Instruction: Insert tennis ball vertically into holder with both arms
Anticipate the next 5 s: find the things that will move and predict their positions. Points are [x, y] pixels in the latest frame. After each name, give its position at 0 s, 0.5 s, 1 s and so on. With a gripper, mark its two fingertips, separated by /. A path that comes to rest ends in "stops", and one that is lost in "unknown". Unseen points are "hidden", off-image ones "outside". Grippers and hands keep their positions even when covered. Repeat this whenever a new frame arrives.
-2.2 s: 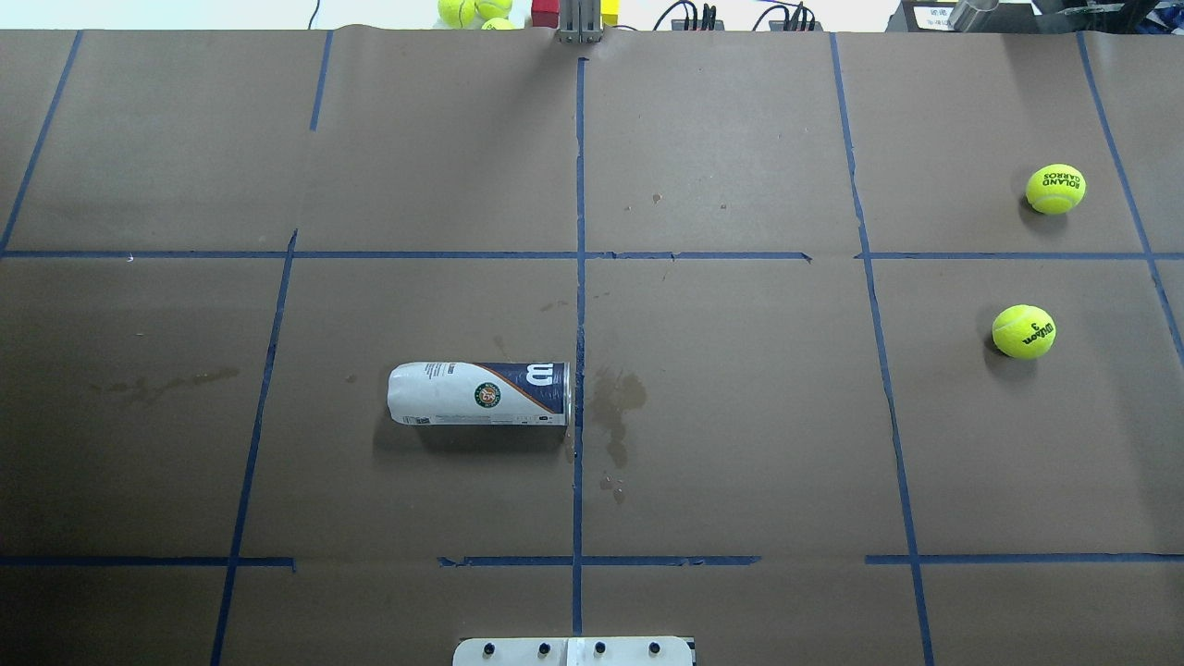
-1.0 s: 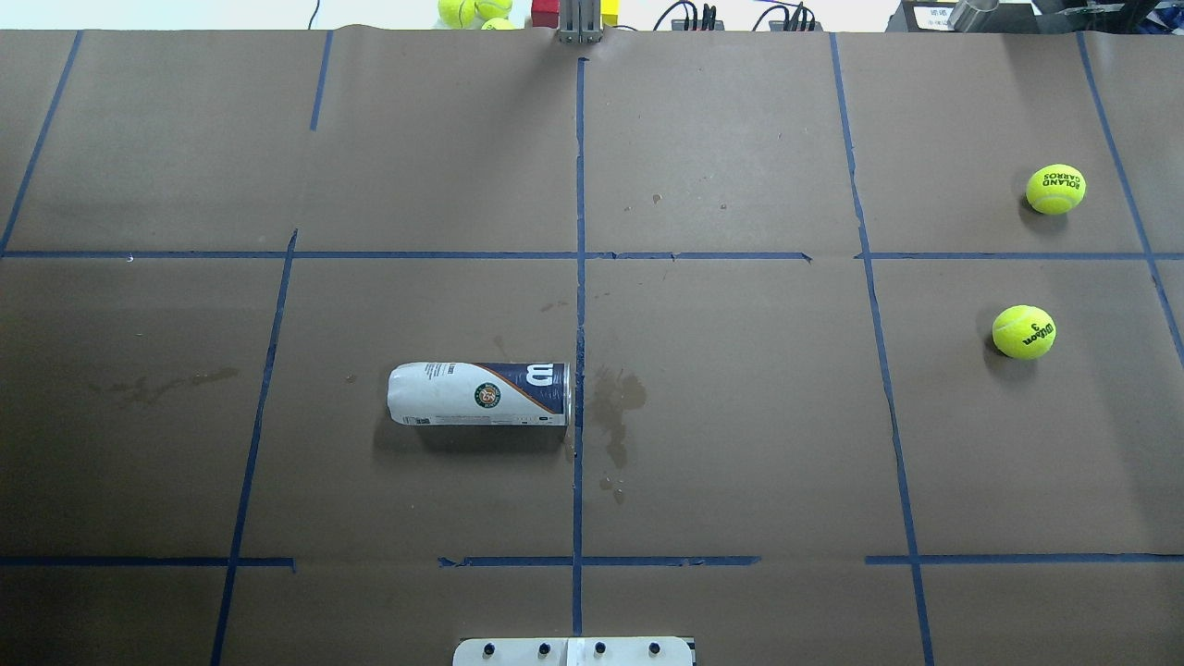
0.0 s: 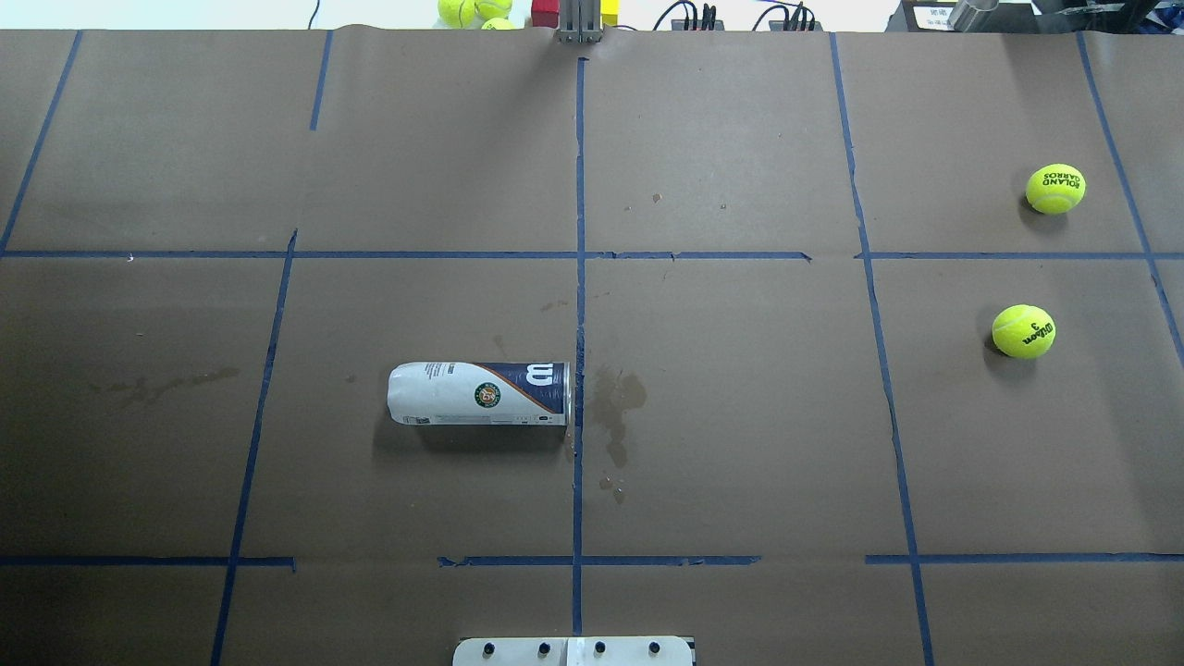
robot's left gripper: [7, 57]/[61, 123] [233, 83]/[272, 162] [366, 160]/[397, 243] [451, 212]/[480, 297] [502, 255]/[523, 337] [520, 320]/[531, 397] [536, 346]/[543, 421] [545, 352]/[551, 425] [543, 360]/[548, 430] [532, 364]/[537, 433] [529, 372]/[533, 431]

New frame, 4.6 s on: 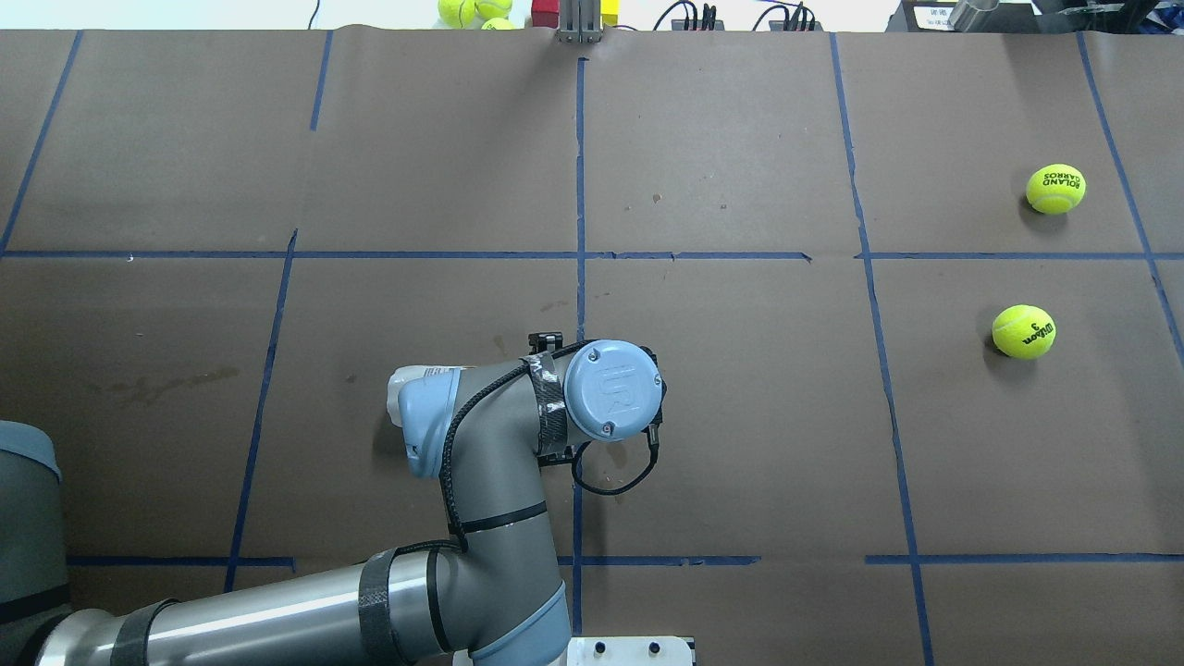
clear Wilson tennis ball can: [479, 398] [477, 401] [525, 373] [581, 337] [642, 296] [632, 289] [592, 263] [566, 256] [566, 277] [569, 292] [566, 295]
robot's left gripper: [531, 366]/[536, 433] [528, 374]/[532, 429] [552, 353]/[557, 408] [615, 281]/[628, 344] [667, 238]/[703, 299] [631, 242]/[671, 286] [575, 212]/[608, 247] [551, 205]/[581, 242] [566, 248]/[595, 285] [565, 251]/[595, 291] [558, 251]/[592, 297]

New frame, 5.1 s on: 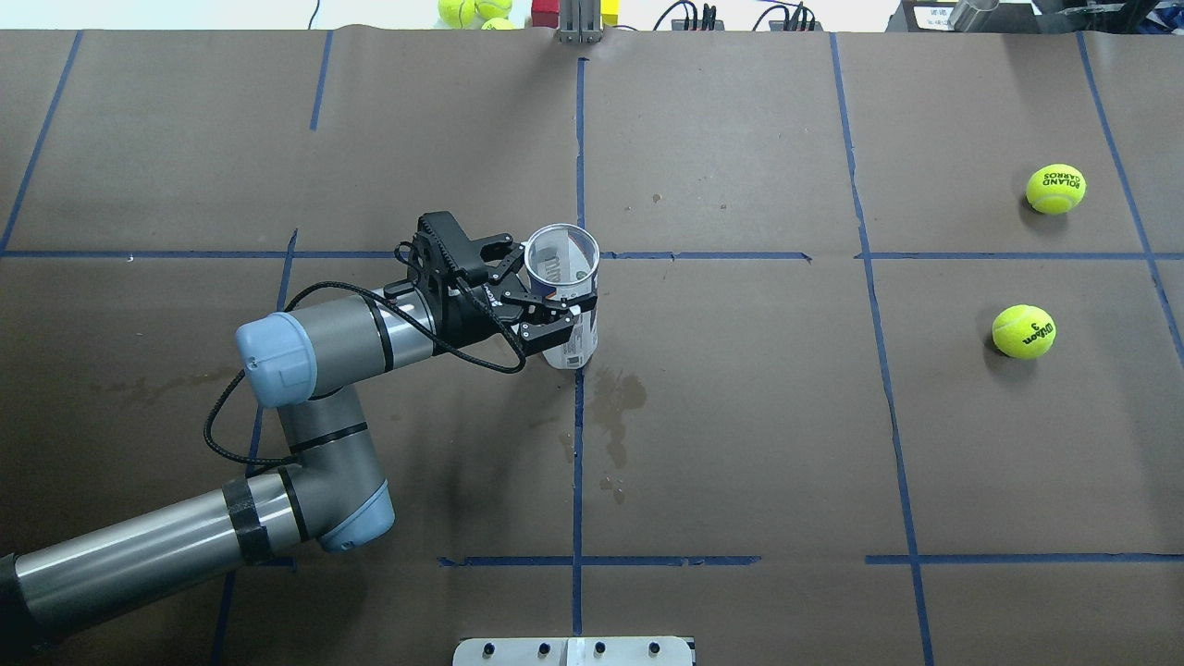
robot's right gripper: outside outside outside outside outside outside [1155, 281]/outside [1063, 310]/[1126, 297] [1026, 321]/[1088, 304] [1002, 330]/[1061, 311] [994, 343]/[1052, 324]

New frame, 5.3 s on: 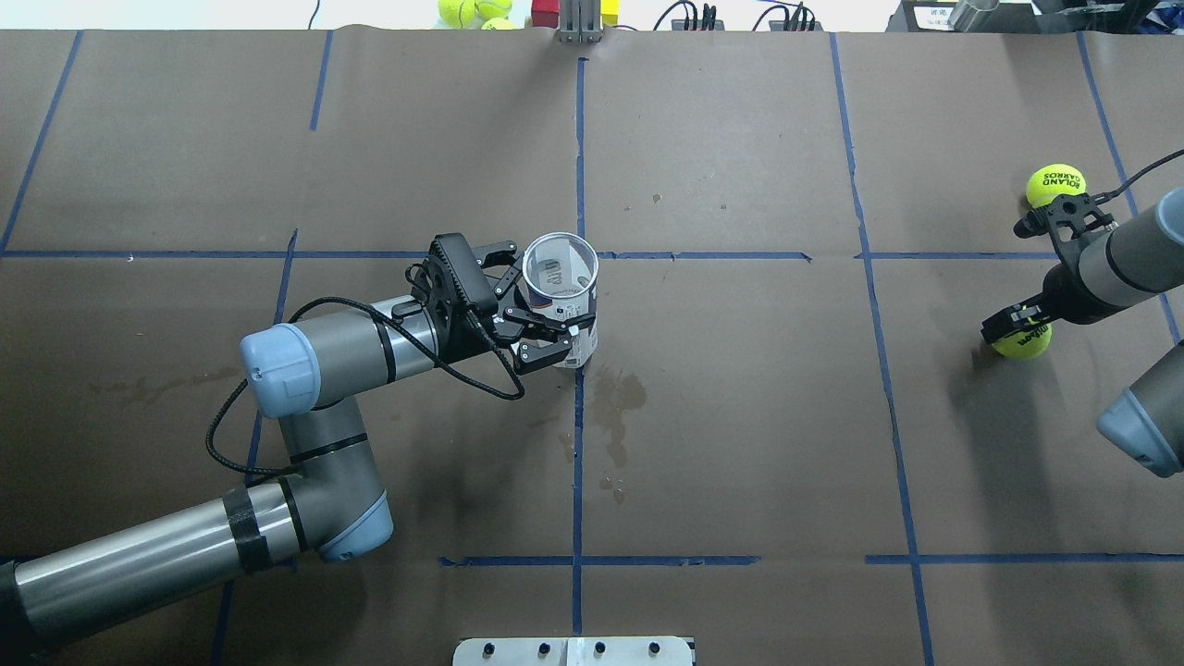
yellow Wilson tennis ball: [1019, 333] [998, 311] [928, 254] [801, 231] [674, 254] [603, 256] [570, 244] [566, 242] [568, 281] [571, 329] [572, 340]
robot's right gripper: [985, 339]/[1038, 320] [967, 318]/[1008, 304] [890, 256]/[940, 246] [757, 226]/[816, 224] [631, 246]/[696, 249] [559, 245]/[625, 248] [533, 234]/[598, 236] [529, 232]/[601, 234] [519, 228]/[612, 232] [577, 191]/[669, 191] [758, 131]/[843, 116]

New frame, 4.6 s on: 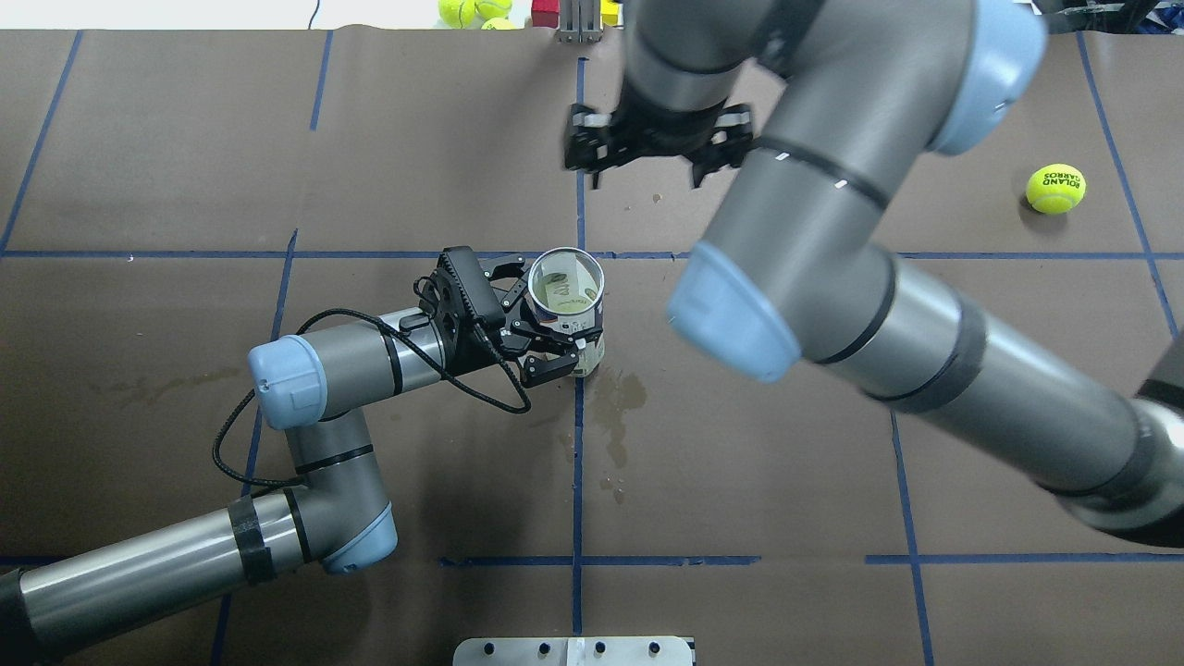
yellow Roland Garros tennis ball: [1054, 189] [1054, 189] [1054, 189] [1054, 189] [1054, 189] [1054, 189] [1054, 189] [1054, 189] [1052, 183] [1036, 138] [998, 90]
robot's right gripper: [616, 175]/[707, 172] [808, 121]/[891, 102] [997, 121]/[1064, 88] [1064, 156]/[1114, 122] [1073, 193]/[1120, 160] [1046, 211]/[1090, 177] [1045, 213]/[1090, 179] [1046, 207]/[1093, 172] [1041, 211]/[1087, 177] [1034, 186]/[1067, 162] [986, 112]/[1027, 96]

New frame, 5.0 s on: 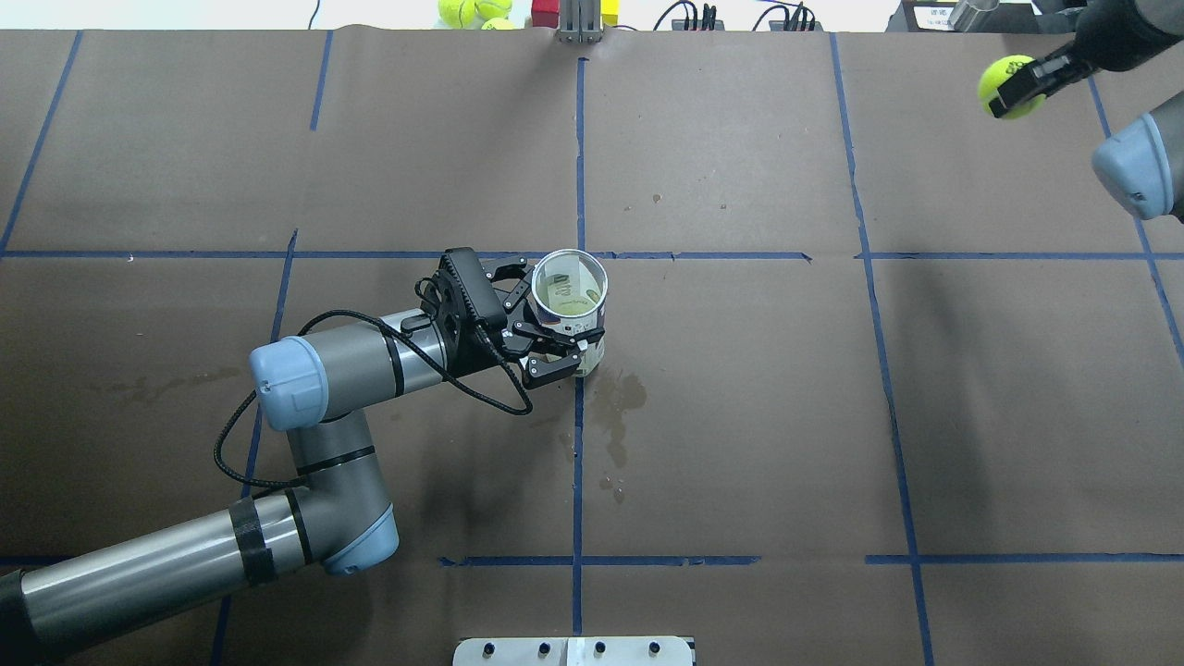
yellow Roland Garros tennis ball: [1010, 87] [839, 125] [691, 168] [599, 227] [580, 268] [577, 307] [577, 313] [573, 317] [569, 318] [578, 317] [583, 316]
robot's right gripper: [992, 115]/[1032, 98] [836, 122]/[889, 117] [640, 183]/[702, 186] [563, 239]/[626, 243] [544, 268]/[610, 271] [530, 268]/[625, 271] [541, 254]/[637, 254] [604, 218]/[700, 214] [646, 210]/[742, 204] [664, 213]/[759, 205] [681, 208]/[775, 198]

